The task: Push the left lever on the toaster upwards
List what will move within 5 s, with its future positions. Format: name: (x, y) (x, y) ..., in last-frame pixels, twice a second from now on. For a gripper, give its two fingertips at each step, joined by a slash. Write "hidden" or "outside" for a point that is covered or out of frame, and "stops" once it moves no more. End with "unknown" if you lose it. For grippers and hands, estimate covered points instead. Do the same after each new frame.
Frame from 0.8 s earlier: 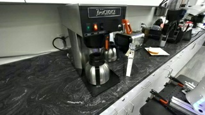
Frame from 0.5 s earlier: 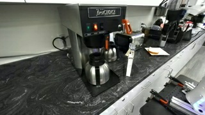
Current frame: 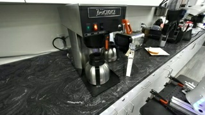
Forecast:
gripper: (170, 36)/(164, 40) (170, 38)/(163, 41) (163, 40)/(157, 41) (154, 43)/(153, 43) (153, 43)/(153, 43) (155, 42)/(155, 42) (147, 39)/(147, 39) (142, 43)/(142, 43) (139, 47)/(139, 47) (138, 47)/(138, 47) (136, 48)/(136, 48)

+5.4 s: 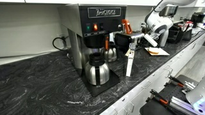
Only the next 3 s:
black toaster lever: (136, 46) (136, 45) (135, 41) (134, 39) stops
gripper: (136, 47)/(136, 47) (136, 46)/(136, 46) (135, 39)/(135, 39) (135, 36)/(135, 36) (139, 39)/(137, 38) (151, 40)/(145, 40) (155, 36)/(149, 36)

